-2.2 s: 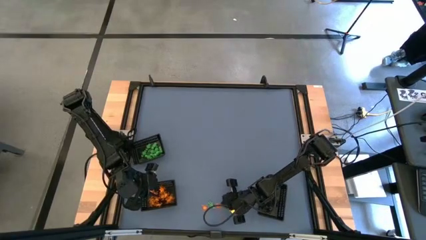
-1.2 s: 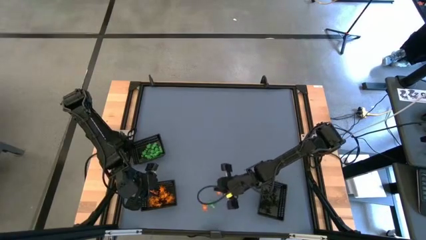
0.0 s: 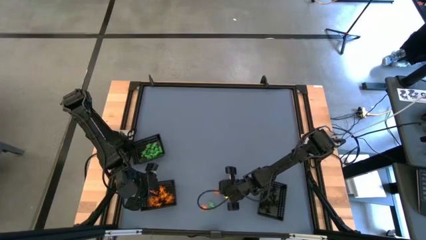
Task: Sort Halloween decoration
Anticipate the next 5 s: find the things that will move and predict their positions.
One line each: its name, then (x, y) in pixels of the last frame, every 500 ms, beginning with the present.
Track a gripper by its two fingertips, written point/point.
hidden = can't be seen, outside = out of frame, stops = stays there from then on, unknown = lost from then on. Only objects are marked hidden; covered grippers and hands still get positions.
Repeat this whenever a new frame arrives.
orange toy spider: (218, 193) (200, 193) (185, 192) (186, 171) (187, 169) stops
robot's left gripper: (160, 193)/(158, 196) (160, 193)/(158, 196) (160, 193)/(158, 196) (174, 180)/(173, 184) (185, 168)/(185, 172) (188, 165)/(188, 168) (182, 159)/(183, 162) (184, 166)/(184, 169) stops
robot's right gripper: (219, 189)/(219, 189) (200, 190)/(200, 190) (188, 190)/(188, 190) (189, 170)/(189, 170) stops

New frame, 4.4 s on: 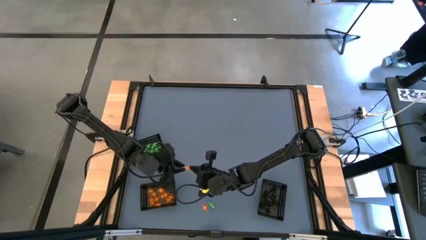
orange toy spider: (187, 167) (186, 167) (186, 167) (186, 167) (177, 175) (170, 184) (164, 193) stops
robot's left gripper: (185, 166)/(185, 170) (187, 167)/(187, 170) (187, 167)/(187, 170) (187, 168)/(187, 169) (180, 175)/(180, 175) (163, 189)/(163, 189) (168, 184)/(167, 188) (181, 186)/(180, 190) (182, 184)/(181, 188) (176, 178)/(174, 182) (176, 178)/(174, 182)
robot's right gripper: (191, 166)/(191, 166) (190, 167)/(190, 167) (189, 168)/(189, 168) (190, 167)/(190, 167) (189, 171)/(190, 166) (189, 172)/(191, 163) (189, 179)/(190, 169) (204, 209)/(204, 199) (212, 209)/(212, 199) (213, 206)/(213, 198) (215, 200)/(215, 200)

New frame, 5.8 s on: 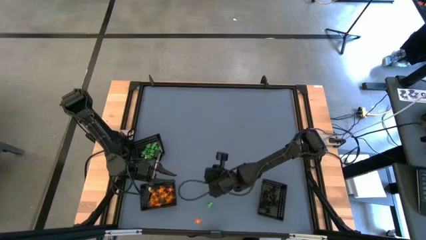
green toy decoration: (210, 205) (210, 205) (210, 205) hidden hidden hidden (203, 194) hidden hidden hidden (194, 164)
robot's left gripper: (176, 177)/(175, 181) (176, 176)/(175, 181) (179, 171)/(179, 175) (179, 172)/(179, 176) (179, 172)/(179, 176) (179, 172)/(179, 176) (181, 167)/(181, 171) (181, 167)/(181, 171) (181, 167)/(181, 171) (182, 163)/(182, 166) (188, 158)/(188, 161)
robot's right gripper: (208, 170)/(208, 170) (201, 164)/(201, 164) (200, 173)/(200, 173) (212, 207)/(210, 202) (212, 204)/(210, 197) (211, 198)/(211, 198) (206, 182)/(206, 181) (202, 198)/(201, 191) (201, 194)/(201, 193) (199, 172)/(199, 171) (195, 165)/(195, 164)

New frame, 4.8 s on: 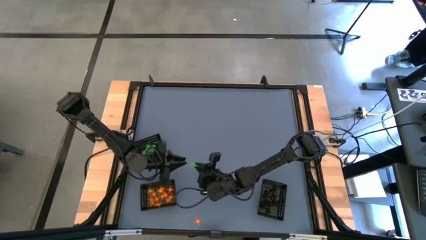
green toy decoration: (194, 165) (194, 163) (193, 161) (190, 159) (189, 158) (187, 157) (186, 157) (186, 158) (183, 156) (180, 154) hidden
robot's left gripper: (186, 160)/(186, 163) (189, 157)/(189, 160) (189, 158)/(189, 161) (188, 158)/(189, 161) (187, 158)/(188, 161) (188, 158)/(188, 161) (188, 159)/(188, 161) (188, 159)/(188, 161) (188, 159)/(188, 159) (173, 153)/(173, 153) (158, 153)/(158, 154)
robot's right gripper: (196, 165)/(196, 163) (195, 165)/(195, 163) (193, 160)/(194, 158) (191, 159)/(191, 157) (191, 159)/(191, 157) (188, 158)/(189, 157) (189, 159)/(189, 158) (189, 160)/(189, 158) (189, 164)/(190, 158) (190, 165)/(193, 154) (190, 165)/(192, 155)

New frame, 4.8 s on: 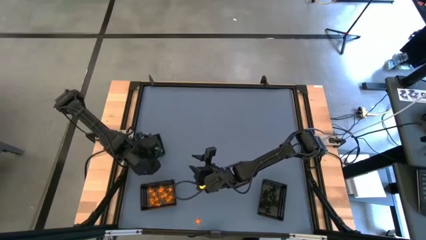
orange toy spider: (198, 221) (198, 221) (198, 221) (198, 221) (198, 221) (198, 221) (198, 221) (198, 221) (198, 219) (199, 213) (200, 207)
robot's left gripper: (159, 153)/(159, 153) (158, 152)/(159, 154) (171, 158)/(171, 161) (176, 188)/(175, 191) (181, 185)/(181, 189) (178, 195)/(177, 199) (179, 201)/(178, 204) (188, 215)/(187, 218) (198, 223)/(196, 226) (199, 221)/(197, 224) (202, 210)/(201, 213)
robot's right gripper: (190, 165)/(192, 155) (190, 168)/(192, 157) (198, 214)/(194, 202) (202, 224)/(199, 213) (202, 224)/(199, 213) (198, 222)/(195, 211) (198, 207)/(196, 199) (207, 192)/(207, 187) stops

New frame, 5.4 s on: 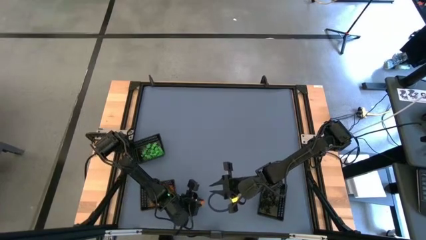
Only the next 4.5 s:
orange toy spider: (201, 203) (200, 201) (202, 200) (203, 201) (202, 202) (187, 197) (160, 191) stops
robot's left gripper: (203, 202)/(202, 205) (201, 199)/(199, 206) (202, 196)/(200, 203) (202, 197)/(201, 203) (202, 199)/(202, 199) (187, 198)/(187, 198) (153, 192)/(153, 192) (155, 194)/(155, 194) stops
robot's right gripper: (210, 191)/(210, 186) (210, 190)/(210, 185) (209, 190)/(209, 185) (208, 189)/(208, 184) (208, 189)/(208, 184) (208, 189)/(208, 184) (208, 189)/(208, 184) (217, 172)/(216, 167) (254, 134)/(254, 130) (259, 115)/(259, 115)

